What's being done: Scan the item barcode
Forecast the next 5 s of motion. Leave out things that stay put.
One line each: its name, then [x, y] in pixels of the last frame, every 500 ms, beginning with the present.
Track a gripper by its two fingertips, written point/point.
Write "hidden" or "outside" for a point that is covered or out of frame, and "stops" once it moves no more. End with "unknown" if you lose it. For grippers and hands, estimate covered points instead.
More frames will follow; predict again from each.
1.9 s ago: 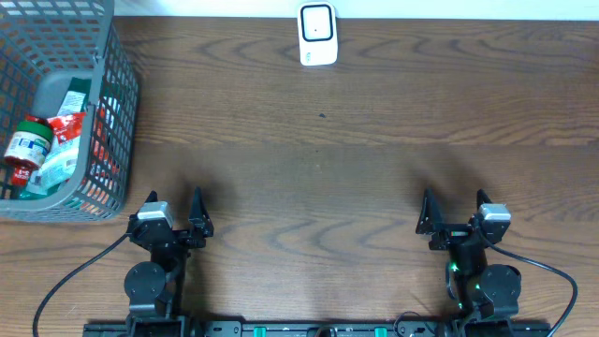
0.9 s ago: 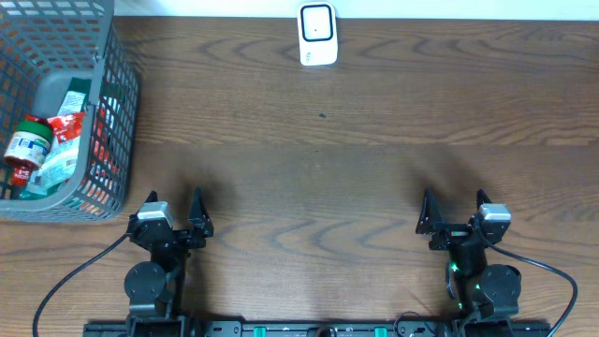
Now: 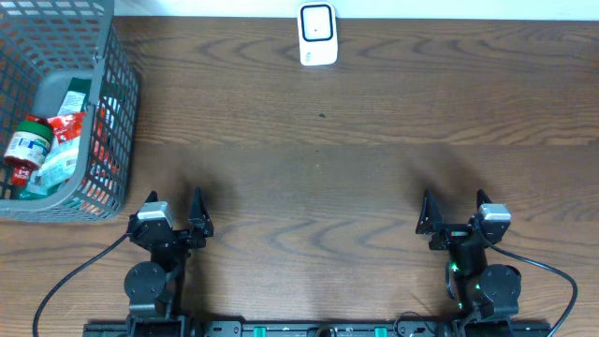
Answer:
robot's left gripper: [157, 193]/[197, 189] [157, 193]/[197, 189] [157, 193]/[197, 189] [157, 193]/[197, 189] [157, 193]/[197, 189] [158, 201]/[198, 197] [148, 207]/[190, 199] [132, 190]/[180, 180] [119, 133]/[170, 124] [23, 108]/[74, 82] outside/[13, 94]

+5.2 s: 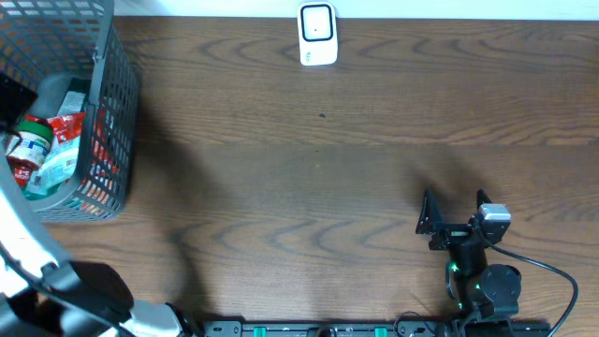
light teal wipes packet: [59, 162] [59, 162] [59, 162] [58, 162] hidden hidden hidden [3, 67] [159, 64] [264, 116] [303, 154]
robot's left gripper: outside/[22, 100] [28, 160]/[48, 123] [50, 173]/[63, 137] [63, 180]/[75, 150] [72, 189]/[83, 159] [67, 174]/[71, 163] [14, 142]/[18, 127] [41, 102]/[49, 89] [170, 94]/[184, 86] [265, 140]/[279, 139] [304, 167]/[316, 168]

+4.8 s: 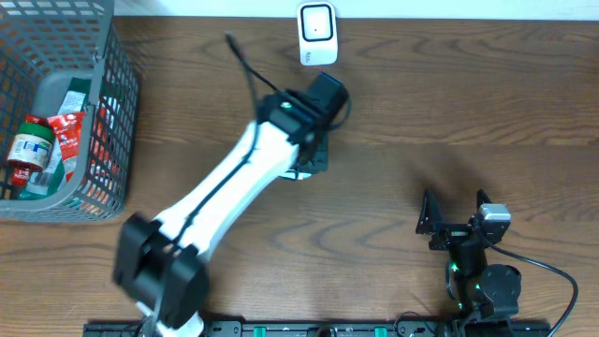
light teal wipes packet: [299, 152] [309, 158] [319, 165] [323, 168] [324, 170] [325, 170] [327, 170] [341, 170] [350, 169] stops
robot's left gripper: [291, 161]/[304, 162] [314, 170]/[325, 172] [307, 159]/[336, 165] [321, 167]/[323, 167] [307, 175]/[328, 181] [285, 160]/[313, 163] [285, 173]/[302, 173] [312, 174]/[327, 174] [305, 172]/[328, 172] [237, 143]/[274, 137] [232, 143]/[270, 136]

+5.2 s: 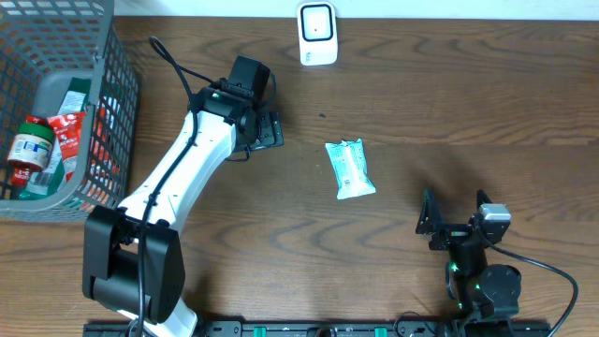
red snack bag: [80, 145] [80, 145] [80, 145] [80, 145] [80, 145] [80, 145] [80, 145] [80, 145] [80, 145] [77, 144] [57, 122]
robot's left gripper: [232, 143]/[270, 136] [232, 143]/[271, 136] [232, 143]/[271, 136] [233, 142]/[275, 134] [199, 61]/[236, 53] outside/[45, 47] [11, 142]/[50, 111] [47, 156]/[80, 137] [65, 165]/[95, 147] [71, 163]/[98, 146] [84, 154]/[87, 152]

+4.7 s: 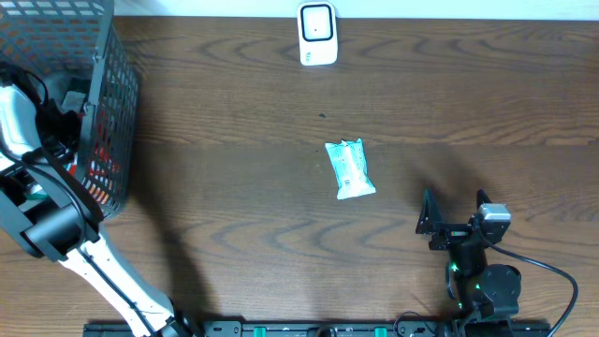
light teal wipes packet: [350, 169] [350, 169] [350, 169] [350, 169] [350, 169] [350, 169] [350, 169] [351, 169] [359, 171] [370, 172] [370, 172]
red snack bag: [75, 143] [45, 108] [16, 77] [102, 74] [219, 109] [259, 143] [266, 158] [289, 160] [320, 164] [333, 164] [331, 162]
robot's left gripper: [81, 159]/[92, 152] [75, 146]/[79, 144] outside/[1, 85] [93, 77]/[98, 73] [228, 126]/[233, 124] [254, 155]/[259, 154] [258, 164]/[262, 163] [277, 164]/[281, 162] [319, 169]/[323, 168] [314, 153]/[342, 150] [330, 158]/[331, 158]

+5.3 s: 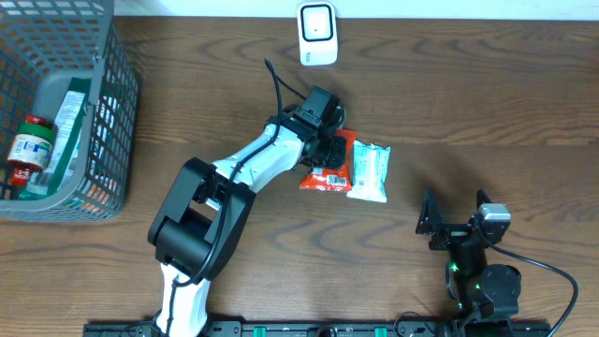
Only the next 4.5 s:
robot's left gripper: [331, 158]/[343, 160] [331, 150]/[334, 151] [332, 184]/[333, 184] [331, 162]/[332, 162] [322, 156]/[324, 156] [297, 99]/[325, 103] [32, 45]/[78, 24] outside/[33, 111] [8, 142]/[49, 127] [9, 164]/[47, 147]

